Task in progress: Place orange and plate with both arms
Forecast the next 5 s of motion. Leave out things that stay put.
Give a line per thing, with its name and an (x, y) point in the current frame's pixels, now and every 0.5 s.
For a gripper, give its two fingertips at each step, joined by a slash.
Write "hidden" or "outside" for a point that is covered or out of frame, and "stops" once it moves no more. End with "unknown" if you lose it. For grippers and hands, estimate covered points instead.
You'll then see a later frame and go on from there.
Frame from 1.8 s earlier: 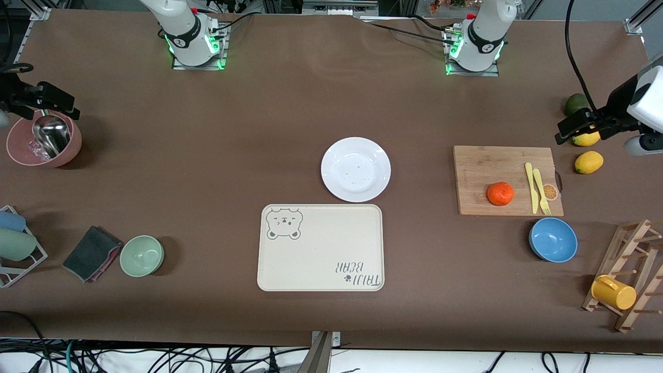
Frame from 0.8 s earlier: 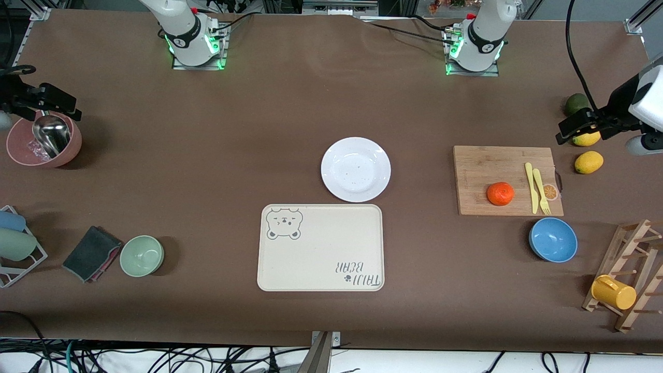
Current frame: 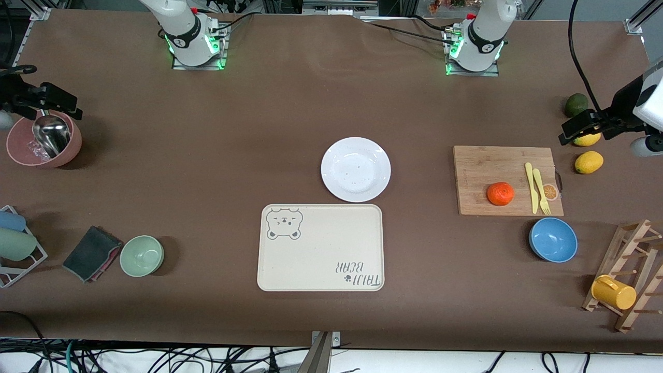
orange: (500, 194) (500, 194) (500, 194) (500, 194) (500, 194) (497, 194) (494, 195) (487, 196) (420, 180) (378, 168) (354, 162)
robot's left gripper: (562, 140)/(603, 136) (560, 145)/(598, 139) (540, 155)/(574, 149) (509, 175)/(538, 170) (496, 191)/(523, 186) (491, 197)/(517, 192) (491, 198)/(511, 194) (476, 198)/(497, 196) (407, 179)/(428, 179) (368, 169)/(389, 167) (344, 162)/(364, 159)

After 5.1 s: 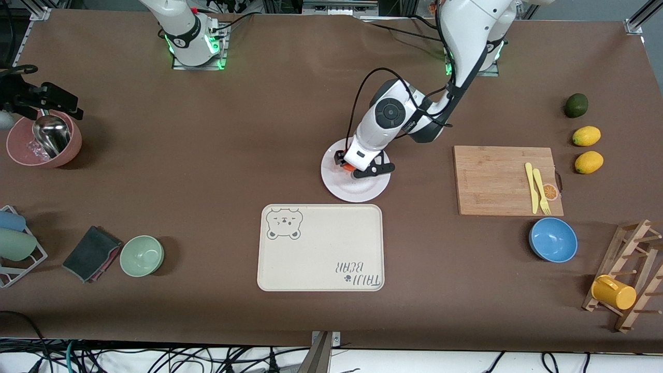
robot's left gripper: (342, 163)/(361, 159) (347, 171)/(367, 166) (364, 184)/(389, 175) (438, 180)/(467, 172) (504, 160)/(541, 156) (547, 150)/(587, 144) (548, 147)/(588, 142) (560, 148)/(602, 143) stops
robot's right gripper: (38, 116)/(79, 116) (38, 116)/(80, 116) (38, 116)/(80, 116) (38, 115)/(80, 115) (47, 118)/(88, 117) (148, 147)/(179, 140) (239, 181)/(260, 179) (312, 178)/(330, 174) (315, 181)/(331, 174) (320, 173)/(333, 167) (323, 172)/(332, 167)

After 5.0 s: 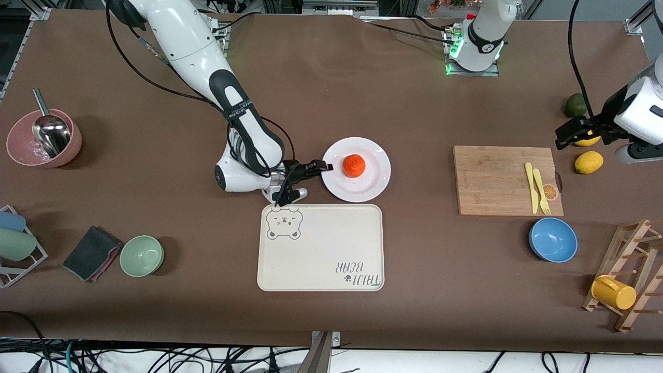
orange: (353, 166) (357, 158) (359, 166) (358, 186) (355, 210) (351, 233) stops
white plate: (355, 169) (357, 169) (356, 178) (352, 195) (347, 218) (342, 240) stops
robot's right gripper: (324, 171)/(331, 167) (332, 167)/(333, 166) (332, 172)/(333, 171) (332, 184)/(333, 184) (326, 209)/(327, 209) (321, 225)/(322, 225) (314, 224)/(325, 225) (291, 226)/(312, 222) (247, 221)/(275, 213) (158, 194)/(195, 187) (68, 144)/(107, 136)

